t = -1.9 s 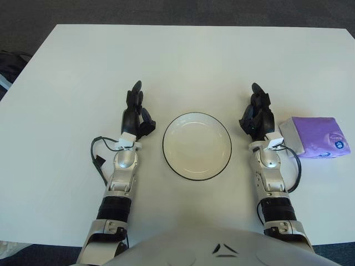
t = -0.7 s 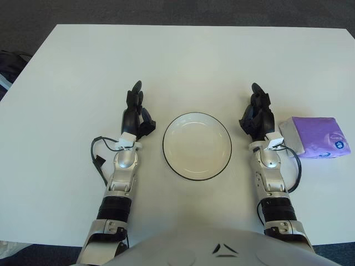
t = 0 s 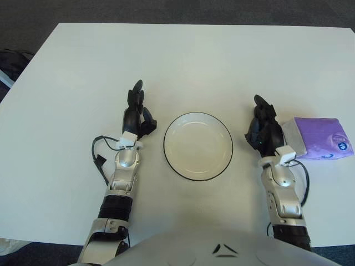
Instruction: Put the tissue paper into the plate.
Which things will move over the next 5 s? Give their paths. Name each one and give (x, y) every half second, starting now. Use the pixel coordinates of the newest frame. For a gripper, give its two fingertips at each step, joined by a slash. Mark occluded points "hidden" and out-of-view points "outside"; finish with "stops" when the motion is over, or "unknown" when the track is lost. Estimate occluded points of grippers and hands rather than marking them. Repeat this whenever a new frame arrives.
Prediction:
left gripper: (144, 108)/(141, 80) (146, 106)/(142, 79) (146, 105)/(142, 78) (147, 104)/(142, 78) (147, 104)/(143, 78) (148, 103)/(144, 77) (149, 103)/(145, 77) (149, 102)/(146, 76) stops
right gripper: (255, 118)/(256, 95) (270, 102)/(277, 72) (288, 85)/(300, 47) (308, 67)/(327, 22) (323, 58)/(344, 10) (327, 56)/(347, 7) (327, 55)/(347, 7) (324, 65)/(339, 16) (319, 89)/(321, 39) (314, 113)/(302, 62) (313, 132)/(291, 81)

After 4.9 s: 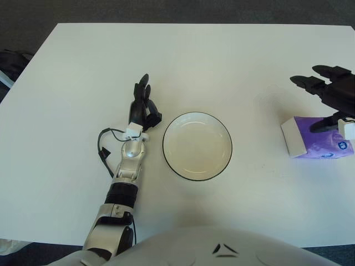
right gripper: (311, 130)/(291, 78) (322, 141)/(293, 93) (334, 148)/(300, 103) (341, 151)/(306, 106) (338, 152)/(303, 105) (334, 152)/(301, 105) (329, 155)/(297, 109) (328, 157)/(297, 111) (326, 159)/(296, 113) (324, 162)/(294, 115) (316, 162)/(289, 115)

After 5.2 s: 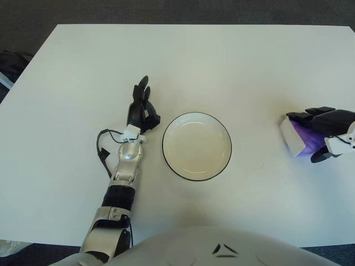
purple tissue pack: (314, 134) (307, 129) (304, 122) (303, 119) (303, 118) (298, 114) (284, 98) (260, 77) (235, 97) (210, 116) (198, 128)
right gripper: (312, 161)/(287, 114) (301, 153)/(280, 107) (291, 146)/(282, 108) (287, 140)/(286, 105) (287, 139)/(287, 105) (284, 136)/(279, 102) (269, 120)/(264, 85) (245, 103)/(241, 60) (232, 121)/(214, 82) (218, 140)/(186, 103) (213, 151)/(174, 116)

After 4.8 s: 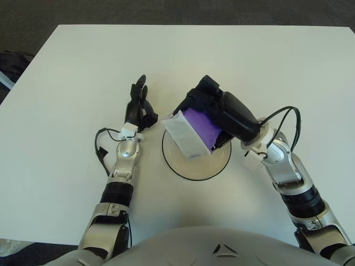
purple tissue pack: (199, 126) (198, 131) (198, 135) (197, 132) (196, 128) (196, 129) (200, 129) (208, 127) (214, 128) (206, 138) (198, 148)
left gripper: (146, 100)/(144, 75) (145, 100)/(144, 75) (144, 99)/(143, 74) (143, 98)/(142, 72) (143, 96)/(141, 69) (142, 95)/(141, 67) (142, 94)/(140, 65) (142, 94)/(140, 66) (142, 94)/(140, 67) (142, 96)/(139, 70) (142, 99)/(139, 73)
right gripper: (212, 149)/(174, 114) (214, 154)/(174, 119) (214, 158)/(174, 121) (209, 157)/(173, 108) (204, 156)/(171, 95) (204, 155)/(173, 93) (210, 152)/(177, 91) (225, 144)/(186, 87) (237, 139)/(193, 87) (243, 148)/(192, 100) (249, 157)/(191, 113)

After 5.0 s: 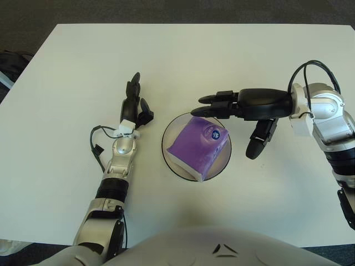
left gripper: (142, 99)/(139, 73) (142, 99)/(139, 73) (142, 99)/(139, 73) (144, 101)/(140, 74) (144, 103)/(142, 76) (145, 105)/(143, 78) stops
right gripper: (249, 157)/(191, 113) (249, 157)/(191, 113) (247, 146)/(195, 98) (245, 95)/(233, 51) (247, 96)/(240, 59) (248, 98)/(245, 67) (247, 101)/(246, 72) (248, 105)/(245, 77) (249, 108)/(246, 79) (251, 111)/(249, 80) (251, 111)/(249, 81)

